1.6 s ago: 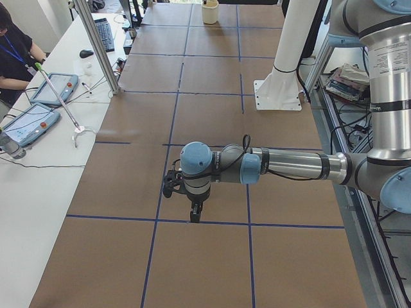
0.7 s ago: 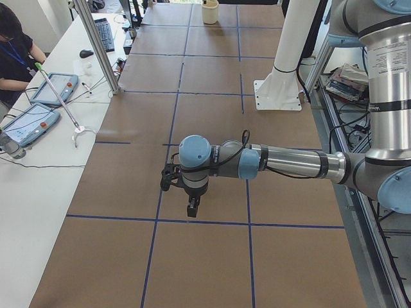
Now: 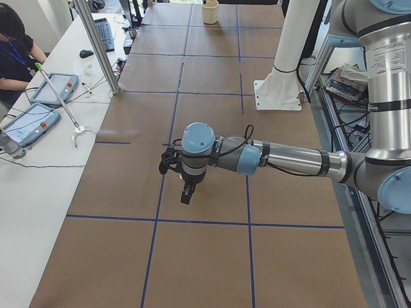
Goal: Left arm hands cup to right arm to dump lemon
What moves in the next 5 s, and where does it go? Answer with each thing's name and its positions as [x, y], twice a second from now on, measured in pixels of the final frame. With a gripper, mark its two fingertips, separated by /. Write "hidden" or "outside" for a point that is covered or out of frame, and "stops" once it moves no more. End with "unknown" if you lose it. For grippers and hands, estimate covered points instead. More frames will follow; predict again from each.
white mug: [192, 174] [192, 174] [192, 174] [192, 174] [192, 174] [192, 174] [191, 171] [188, 159] [181, 140] [173, 120] [170, 105]
robot's left gripper: [187, 200]/[194, 179] [195, 187]/[198, 169] [193, 184]/[194, 167] [190, 185]/[190, 168] [190, 184]/[190, 168] [191, 181]/[191, 172] [193, 174]/[193, 173] [189, 162]/[189, 161] [178, 142]/[178, 141] [169, 119]/[169, 119] [170, 104]/[170, 104]
robot's right gripper: [205, 6]/[204, 1] [205, 6]/[204, 1] [205, 6]/[204, 1] [205, 6]/[205, 1] [205, 6]/[205, 1] [205, 6]/[205, 1] [205, 6]/[204, 1] [202, 6]/[200, 1] [195, 14]/[190, 8] [190, 30]/[182, 25] [188, 43]/[178, 38]

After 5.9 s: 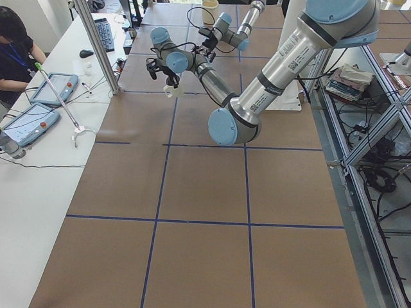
white mug: [174, 89] [182, 82] [193, 76] [194, 72] [195, 68] [195, 68] hidden hidden [180, 52] [183, 35] [185, 19]
robot's left gripper: [176, 89]/[176, 88] [186, 81]/[185, 81] [195, 75]/[195, 75] [201, 71]/[201, 70] [203, 67]/[203, 67] [201, 66]/[200, 63] [197, 68]/[190, 56] [183, 93]/[179, 79] [168, 132]/[170, 117] [162, 161]/[169, 145] [165, 176]/[173, 159]
robot's right gripper: [201, 67]/[190, 61] [204, 72]/[193, 66] [205, 72]/[194, 66] [204, 72]/[193, 66] [204, 72]/[193, 66] [203, 72]/[194, 67] [202, 72]/[193, 67] [196, 70]/[188, 64] [182, 59]/[177, 52] [178, 44]/[175, 39] [187, 25]/[185, 22]

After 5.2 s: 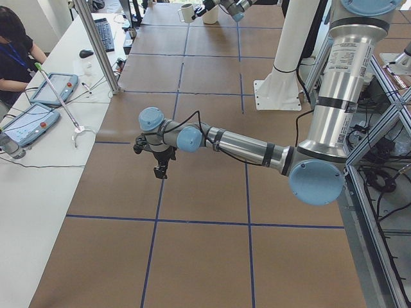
white mug: [186, 13] [196, 8] [206, 3] hidden hidden hidden hidden hidden hidden hidden hidden
robot's right gripper: [192, 20]/[190, 18] [206, 11]/[204, 11] [212, 2]/[211, 7] outside/[212, 5] outside/[210, 1] outside outside outside outside outside outside/[214, 2]

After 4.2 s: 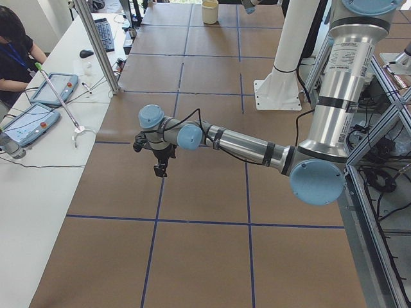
white mug: hidden hidden hidden hidden hidden [180, 11] [171, 29] [164, 46] [170, 61] [174, 69] [176, 72]
robot's left gripper: [165, 176]/[173, 159] [165, 176]/[173, 159] [165, 176]/[173, 159] [165, 176]/[173, 159] [165, 174]/[173, 157] [161, 160]/[169, 143] [162, 134]/[168, 119] [165, 106]/[167, 92] [170, 83]/[169, 70] [178, 77]/[176, 66] [180, 78]/[178, 68]
robot's right gripper: outside outside outside/[213, 3] [211, 2]/[208, 3] [201, 5]/[197, 0] [182, 13]/[177, 7] [171, 31]/[165, 25] [171, 56]/[166, 49] [178, 72]/[173, 65] [183, 79]/[178, 71] [186, 81]/[181, 73]

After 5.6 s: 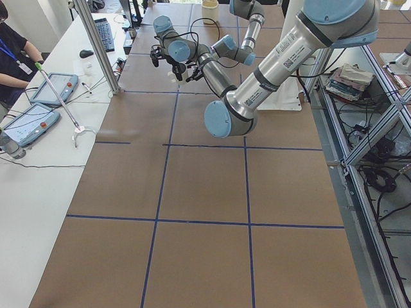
white mug: [179, 76] [179, 77] [173, 82] [163, 91] [153, 99] [159, 120] [172, 145] [181, 163] [185, 168] [188, 173] [191, 173]
robot's left gripper: [181, 81]/[179, 73] [182, 81]/[180, 74] [181, 79]/[181, 78] [172, 81]/[172, 80] [154, 95]/[154, 95] [152, 118]/[152, 118] [168, 146]/[168, 145] [182, 171]/[182, 170] [184, 177]/[185, 176] [189, 176]/[189, 175] [193, 176]/[193, 175]
robot's right gripper: [186, 82]/[181, 73] [186, 82]/[181, 73] [189, 83]/[183, 73] [191, 84]/[184, 74] [190, 83]/[184, 73] [179, 76]/[174, 66] [169, 62]/[165, 53] [167, 39]/[165, 32] [170, 20]/[168, 13] [177, 15]/[175, 8] [178, 15]/[176, 8]

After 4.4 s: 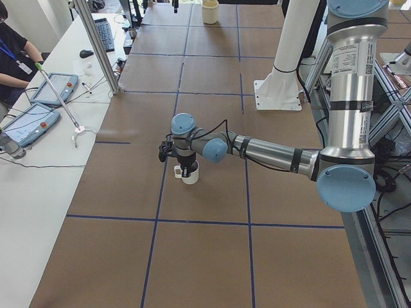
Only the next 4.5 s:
robot's left gripper: [188, 176]/[188, 175] [193, 176]/[193, 175] [192, 176]/[194, 170] [184, 189]/[191, 172] [181, 210]/[189, 190] [188, 219]/[195, 196] [193, 222]/[198, 199] stops
robot's right gripper: [176, 15]/[174, 8] [178, 15]/[176, 8] [179, 15]/[177, 9] [185, 14]/[183, 8] [200, 7]/[197, 1] [210, 6]/[208, 1] stops

